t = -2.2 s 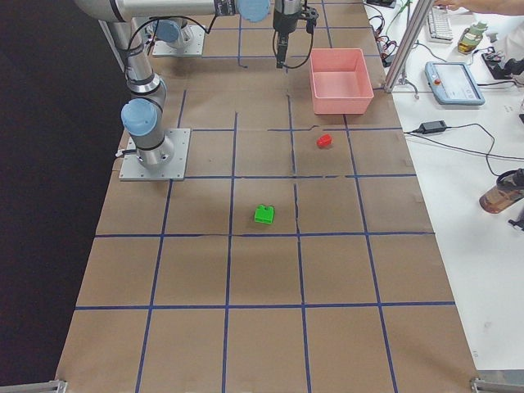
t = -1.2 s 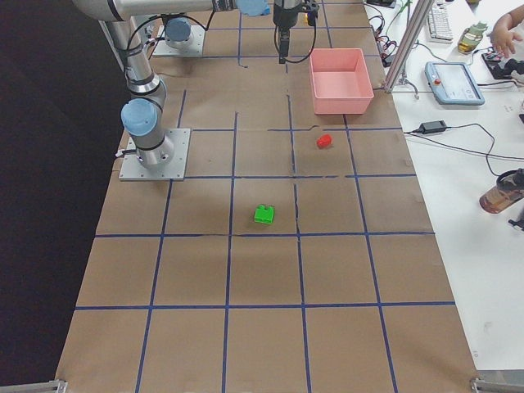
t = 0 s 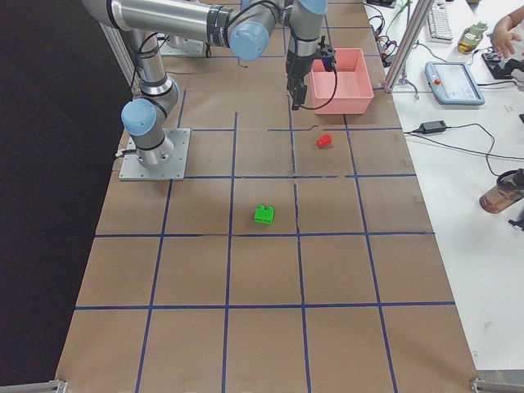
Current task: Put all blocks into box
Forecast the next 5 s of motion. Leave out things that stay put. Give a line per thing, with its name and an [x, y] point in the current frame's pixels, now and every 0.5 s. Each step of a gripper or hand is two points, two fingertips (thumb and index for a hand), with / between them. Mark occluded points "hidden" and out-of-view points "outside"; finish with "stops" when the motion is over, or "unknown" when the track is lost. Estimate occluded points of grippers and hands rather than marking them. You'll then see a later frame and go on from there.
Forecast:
green block: [264, 214] [264, 214] [264, 214] [264, 214] [263, 216] [263, 217] [263, 219] [288, 189] [313, 158] [330, 130] [332, 103]
blue block: hidden hidden hidden [261, 8] [262, 7] [262, 6] [263, 5] [281, 6] [300, 8] [312, 9] hidden
robot's left gripper: outside [271, 4]/[260, 10] [268, 8]/[257, 13] [267, 11]/[256, 15] [266, 13]/[255, 17] [264, 14]/[258, 17] [262, 13]/[262, 14] [272, 8]/[271, 9] [293, 7]/[293, 8] [319, 23]/[318, 24] [339, 47]/[339, 48]
robot's right gripper: [290, 104]/[295, 124] [290, 155]/[292, 178] [284, 194]/[282, 218] [273, 201]/[268, 222] [267, 205]/[263, 225] [263, 211]/[260, 226] [264, 214]/[261, 227] [284, 205]/[283, 220] [312, 170]/[313, 185] [330, 119]/[331, 131] [331, 89]/[331, 100]

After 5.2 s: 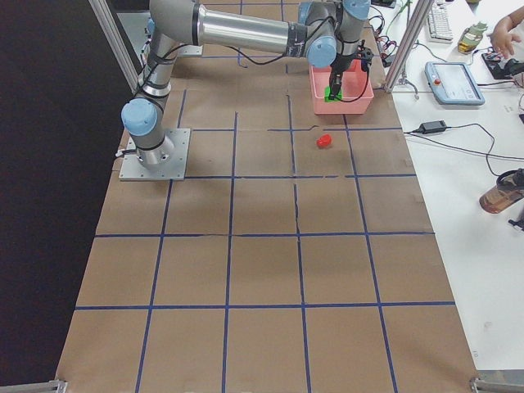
green block: [332, 94] [333, 85] [334, 81] [335, 85] [336, 88] [337, 91] hidden hidden hidden hidden hidden
yellow block: hidden hidden hidden hidden hidden hidden [310, 17] [316, 17] [324, 17] [332, 17] [332, 66]
robot's left gripper: [340, 49]/[340, 52] [339, 36]/[340, 45] [329, 11]/[330, 20] outside/[316, 8] [312, 1]/[312, 10] [313, 10]/[311, 19] [311, 16]/[309, 24] [309, 19]/[308, 25] [316, 15]/[315, 20] [330, 26]/[331, 31] [331, 49]/[331, 51]
robot's right gripper: [333, 87]/[332, 98] [334, 83]/[332, 93] [332, 75]/[330, 85] [335, 73]/[333, 87] [331, 65]/[331, 80] [327, 74]/[332, 91] [324, 92]/[332, 110] [318, 114]/[329, 131] [313, 130]/[326, 145] [315, 136]/[327, 150] [320, 139]/[329, 149]

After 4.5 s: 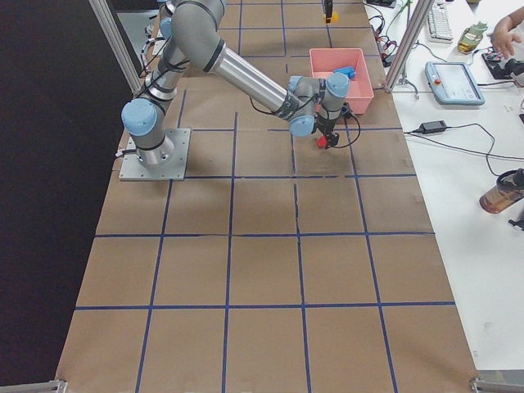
red block: [324, 141] [324, 141] [327, 140] [334, 113] [340, 86] [341, 77] [338, 78] [336, 77] [335, 74] [341, 72] [346, 70]
yellow block: [332, 17] [332, 66] [320, 72] stops
human hand: [513, 52]/[504, 57] [513, 52]/[504, 57] [513, 52]/[504, 57] [507, 47]/[500, 52] [501, 43]/[495, 46] outside outside outside outside outside outside
robot's left gripper: [330, 26]/[331, 31] [331, 49]/[331, 51] [328, 46]/[328, 51] [307, 16]/[307, 26] outside/[287, 2] outside outside stops
robot's right gripper: [315, 136]/[327, 150] [320, 139]/[329, 149] [329, 139]/[334, 144] [347, 119]/[352, 125] [348, 85]/[351, 91] [341, 79]/[342, 84] [337, 83]/[339, 94] [335, 76]/[339, 90] [333, 74]/[339, 88] [338, 76]/[349, 88] [348, 71]/[353, 85]

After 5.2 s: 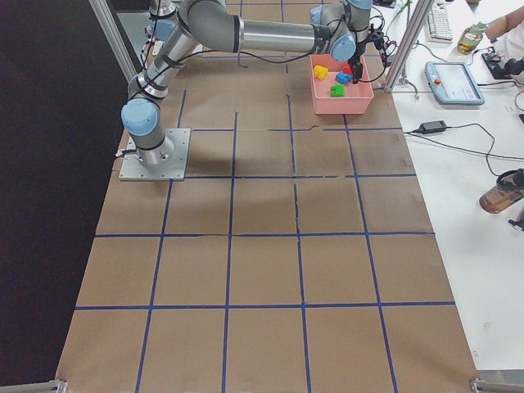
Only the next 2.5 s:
robot's right gripper: [351, 69]/[355, 83] [351, 65]/[350, 80] [345, 65]/[341, 81] [337, 60]/[336, 76] [311, 59]/[312, 74] [287, 54]/[287, 68]

